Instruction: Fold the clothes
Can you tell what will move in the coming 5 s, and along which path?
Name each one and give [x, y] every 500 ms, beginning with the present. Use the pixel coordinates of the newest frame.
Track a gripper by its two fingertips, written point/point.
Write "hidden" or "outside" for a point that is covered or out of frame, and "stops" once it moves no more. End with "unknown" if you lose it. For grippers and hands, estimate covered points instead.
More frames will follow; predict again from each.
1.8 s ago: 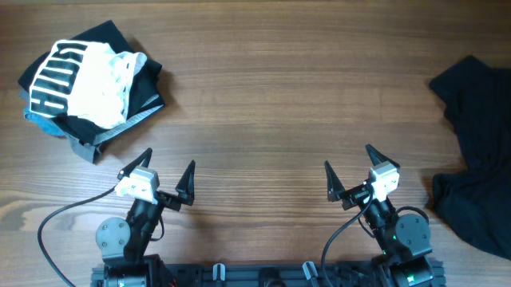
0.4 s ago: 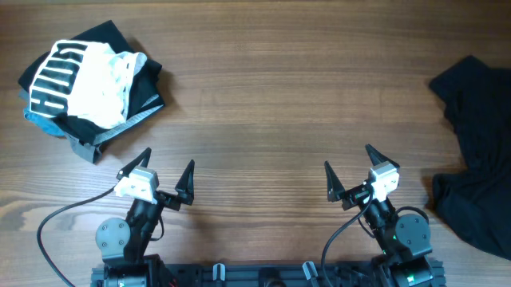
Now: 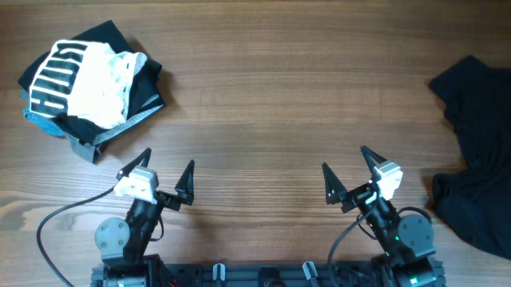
black t-shirt: [483, 158] [483, 158] [483, 158] [483, 158] [483, 158] [471, 157] [352, 122] [337, 124] [337, 124] [334, 124] [295, 123]
robot's left gripper: [149, 150]/[189, 161] [137, 137]/[180, 145] [144, 104]/[183, 106] [175, 121]/[210, 122] [186, 120]/[222, 124] [186, 116]/[221, 121] [139, 89]/[187, 93] [164, 92]/[209, 97] [215, 102]/[248, 106] [228, 118]/[237, 118] [168, 120]/[171, 119]
robot's right gripper: [325, 166]/[362, 148] [324, 149]/[363, 136] [314, 116]/[351, 110] [422, 82]/[446, 101] [452, 90]/[477, 110] [413, 97]/[414, 97] [237, 125]/[255, 117] [298, 82]/[324, 85] [368, 103]/[396, 121] [376, 107]/[405, 126] [399, 111]/[426, 134]

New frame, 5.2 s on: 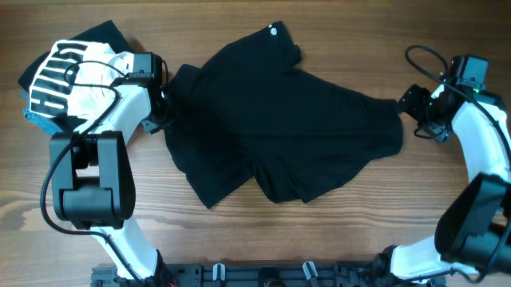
black t-shirt: [271, 122] [271, 122] [291, 112] [326, 96] [339, 94] [339, 94] [339, 94] [339, 94] [340, 95] [343, 96] [354, 102]
robot's left gripper: [162, 124]/[179, 117] [168, 113]/[196, 102] [175, 111]/[206, 102] [173, 112]/[208, 101] [188, 112]/[224, 106] [205, 113]/[241, 111] [207, 112]/[243, 111] [207, 112]/[243, 111] [207, 112]/[243, 111] [207, 113]/[243, 111] [207, 121]/[243, 120]
robot's right gripper: [400, 104]/[427, 124] [385, 101]/[410, 110] [399, 85]/[399, 85] [461, 9]/[494, 27] [396, 83]/[423, 100] [364, 141]/[395, 150] [374, 143]/[396, 150] [372, 140]/[392, 144] [384, 149]/[386, 150] [446, 157]/[446, 157] [494, 177]/[502, 200]

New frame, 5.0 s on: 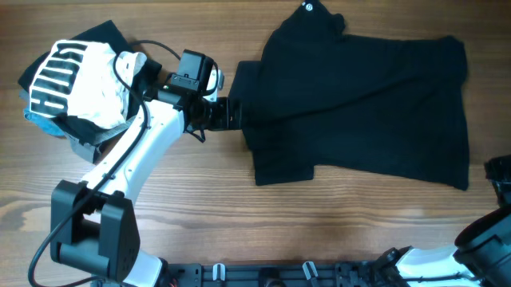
black t-shirt: [354, 102] [354, 102] [354, 102] [354, 102] [354, 102] [353, 102] [350, 104] [343, 111] [348, 114] [349, 114] [319, 120]
robot's left gripper: [207, 121]/[243, 120] [243, 153]/[275, 162] [257, 165]/[257, 165] [201, 171]/[201, 171] [234, 158]/[259, 162] [247, 158]/[275, 165] [260, 166]/[261, 166] [212, 177]/[212, 177] [217, 150]/[231, 150] [246, 111]/[246, 111] [216, 122]/[216, 122]
robot's right gripper: [494, 177]/[502, 200] [450, 140]/[462, 161] [447, 140]/[459, 161] [444, 147]/[458, 172] [451, 169]/[459, 188] [451, 178]/[451, 178] [456, 169]/[457, 169] [464, 186]/[464, 187] [463, 170]/[478, 200] [467, 131]/[482, 164] [458, 132]/[474, 164]

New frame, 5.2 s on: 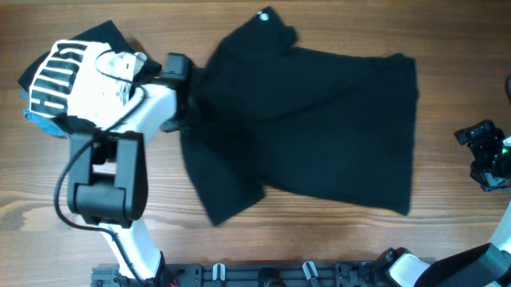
robot's left gripper: [184, 123]/[184, 123] [178, 112]/[199, 108] [175, 111]/[203, 108] [172, 125]/[204, 121] [178, 152]/[206, 146] [204, 203]/[223, 196] [208, 211]/[229, 204] [208, 211]/[222, 205] [215, 214]/[215, 214] [210, 204]/[210, 204] [210, 204]/[210, 204]
robot's right gripper: [458, 132]/[474, 163] [416, 126]/[430, 139] [383, 140]/[383, 140] [408, 146]/[408, 146] [415, 116]/[432, 134] [407, 136]/[429, 161] [396, 153]/[416, 179] [396, 153]/[416, 180] [391, 173]/[411, 202] [413, 196]/[425, 225] [413, 210]/[418, 222]

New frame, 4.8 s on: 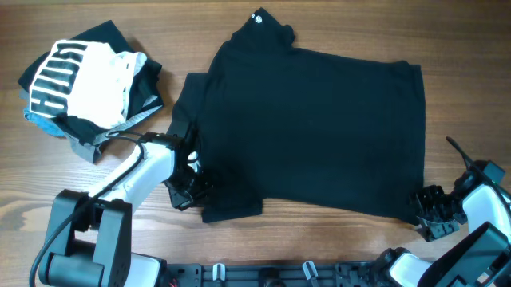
black t-shirt: [302, 128] [302, 126] [305, 112] [307, 103] [309, 98] [307, 108] [306, 111] [308, 105] [309, 100] stops
robot's left gripper: [210, 204]/[210, 204] [209, 203]/[209, 203] [204, 167]/[204, 167] [214, 104]/[214, 104] [221, 102]/[221, 102] [211, 143]/[211, 143] [203, 174]/[203, 174] [212, 140]/[212, 140] [210, 114]/[210, 114] [195, 120]/[220, 117] [206, 136]/[227, 135]
robot's right gripper: [409, 203]/[419, 227] [414, 213]/[414, 214] [428, 184]/[428, 185] [440, 159]/[441, 160] [433, 140]/[433, 140] [433, 166]/[433, 166] [442, 180]/[443, 181] [439, 157]/[440, 158] [426, 133]/[427, 134] [419, 122]/[430, 144] [407, 140]/[421, 160]

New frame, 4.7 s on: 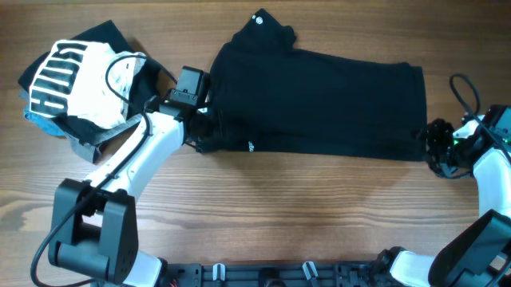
robot's left gripper: [199, 130]/[219, 127] [197, 141]/[220, 139] [198, 137]/[202, 136] stops
robot's right gripper: [412, 132]/[425, 153] [408, 147]/[422, 168] [422, 139]/[425, 145] [411, 150]/[415, 159] [408, 147]/[416, 163] [413, 138]/[421, 152] [421, 129]/[421, 129] [423, 105]/[431, 119] [402, 140]/[402, 140] [393, 144]/[393, 144] [402, 109]/[403, 111]

